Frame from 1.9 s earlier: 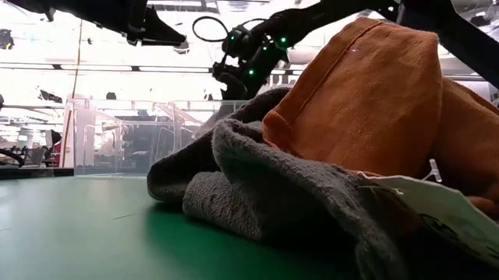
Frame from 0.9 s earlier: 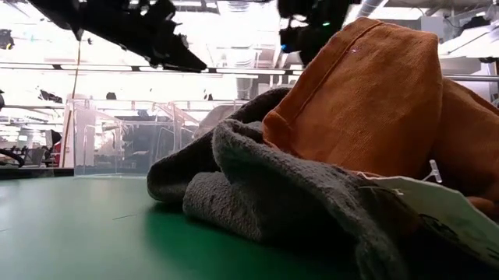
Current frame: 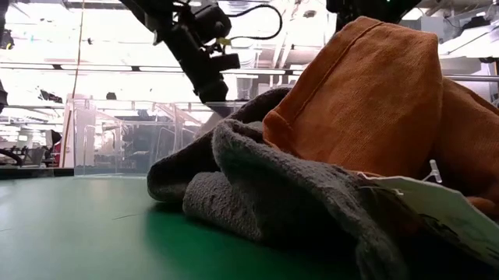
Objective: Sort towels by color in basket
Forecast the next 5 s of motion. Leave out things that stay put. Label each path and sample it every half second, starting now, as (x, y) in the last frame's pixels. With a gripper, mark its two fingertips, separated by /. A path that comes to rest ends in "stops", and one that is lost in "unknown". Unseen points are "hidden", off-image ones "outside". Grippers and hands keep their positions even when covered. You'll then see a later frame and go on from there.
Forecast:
grey towel: (221, 135) (218, 131) (216, 131) (213, 130) (211, 141) (209, 151) (206, 151) stops
clear plastic bin: (221, 138) (220, 138) (215, 137) (211, 136) (211, 136) (211, 136) (209, 135) stops
robot's left gripper: (227, 116)/(229, 120) (217, 113)/(217, 113) (215, 109)/(215, 109) (218, 105)/(218, 105) (221, 113)/(221, 114) (214, 159)/(214, 160) (214, 127)/(211, 137) (217, 84)/(220, 87) (238, 67)/(238, 64) (234, 45)/(234, 46) (225, 29)/(226, 26)
robot's right gripper: (314, 65)/(315, 72) (315, 66)/(316, 73) (312, 62)/(313, 69) (311, 62)/(312, 69) (311, 62)/(312, 68) (312, 62)/(313, 68) (312, 61)/(313, 68) (312, 63)/(313, 70) (322, 108)/(325, 110) (344, 139)/(351, 141) (331, 143)/(331, 143)

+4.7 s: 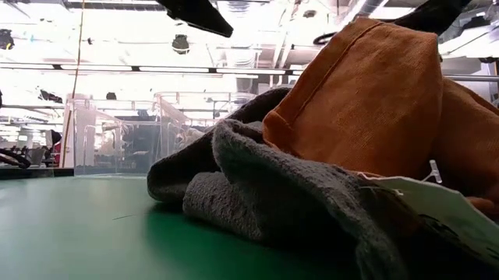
grey terry towel: hidden hidden hidden (302, 56) (317, 50) (317, 48) (285, 43) (246, 36) (216, 78) (216, 132) (218, 144)
robot's left gripper: (231, 33)/(232, 32) (227, 38)/(231, 37) (253, 23)/(258, 11) (281, 34)/(290, 25) (303, 11)/(306, 5) (301, 18)/(302, 17) (284, 22)/(285, 21) outside (222, 38)/(223, 38) (224, 123)/(224, 123) (222, 156)/(222, 156)
robot's right gripper: (344, 159)/(346, 159) (314, 101)/(314, 101) (295, 22)/(296, 22) (295, 0)/(295, 1) (296, 7)/(296, 8) outside outside/(301, 6) (313, 7)/(314, 19) (309, 9)/(311, 20) stops

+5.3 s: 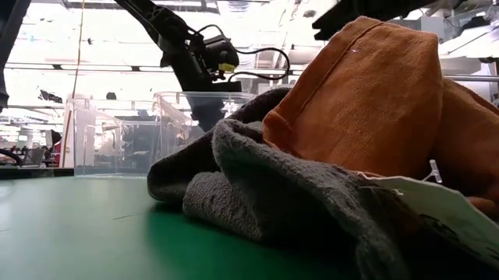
grey terry towel: (218, 144) (219, 133) stops
white waffle towel: hidden hidden hidden hidden hidden hidden hidden (300, 110) (297, 76) (299, 68) (275, 56)
robot's left gripper: (224, 149)/(224, 150) (222, 111)/(223, 110) (222, 68)/(223, 61) (232, 52)/(233, 43) (233, 51)/(235, 41) (233, 51)/(235, 40) (233, 50)/(235, 40) (233, 51)/(234, 41) (261, 50)/(264, 40) (281, 55)/(284, 51) (274, 29)/(274, 29)
robot's right gripper: (312, 26)/(314, 37) (303, 95)/(308, 99) (298, 160)/(303, 159) (291, 155)/(292, 155) (295, 96)/(295, 97) (290, 168)/(293, 168) (287, 150)/(287, 150) (294, 74)/(294, 75) (300, 33)/(301, 33) (302, 26)/(302, 26) (314, 56)/(318, 56)

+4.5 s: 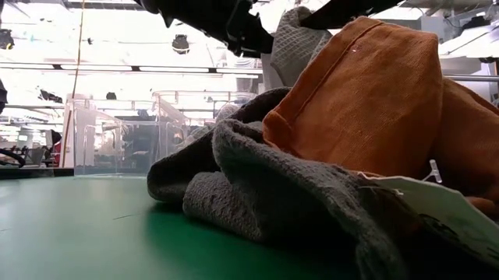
white waffle towel: (299, 68) (275, 56) (251, 45) (231, 43) (204, 88) (197, 77) (204, 62) (214, 59) (218, 107) (211, 128) (212, 125)
robot's left gripper: (281, 55)/(284, 51) (274, 29)/(274, 29) outside outside (201, 59)/(201, 59) (189, 50)/(189, 50) (194, 6)/(194, 6) (209, 13)/(209, 13) (228, 76)/(228, 76) (218, 124)/(218, 124) (223, 129)/(223, 129)
robot's right gripper: (302, 26)/(302, 26) (314, 56)/(318, 56) (348, 89)/(355, 86) (342, 76)/(350, 75) (341, 74)/(349, 73) stops

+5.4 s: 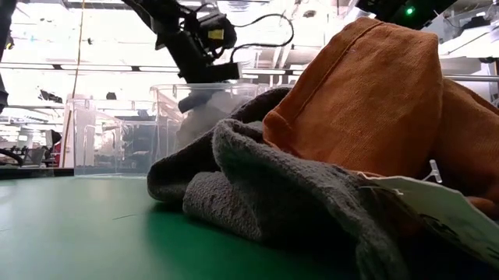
white waffle towel: (214, 123) (212, 127) (211, 131) (211, 134) (211, 135) (203, 136) (203, 136) (203, 136) (204, 128) stops
clear plastic bin: (205, 130) (208, 133) (210, 136) (212, 138) (212, 138) (207, 138) stops
robot's left gripper: (229, 130)/(229, 130) (209, 132)/(209, 132) (206, 119)/(206, 119) (209, 120)/(209, 120) (217, 131)/(217, 131) (205, 151)/(205, 151) (206, 158)/(205, 159) (202, 144)/(198, 150) (205, 121)/(202, 123) (198, 112)/(194, 114) (212, 98)/(210, 98)

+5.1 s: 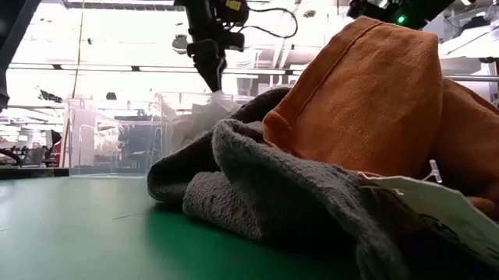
white waffle towel: (205, 126) (203, 138) (203, 129) stops
light grey textured towel: hidden hidden hidden hidden hidden (313, 123) (306, 108) (298, 93) (292, 79) (288, 69) (288, 73)
robot's left gripper: (218, 96)/(216, 96) (220, 143)/(217, 144) (221, 89)/(220, 89) (217, 82)/(217, 81) (216, 83)/(216, 82) (248, 74)/(248, 70) (277, 40)/(279, 35) (287, 57)/(289, 47) (305, 41)/(307, 30) (310, 33)/(310, 27) (300, 50)/(300, 50)
robot's right gripper: (334, 80)/(341, 80) (333, 86)/(339, 84) (325, 87)/(329, 89) (302, 144)/(305, 143) (301, 161)/(301, 161) (300, 77)/(300, 77) (293, 28)/(293, 28) (295, 31)/(295, 31) (291, 17)/(291, 17) outside (291, 8)/(291, 12)

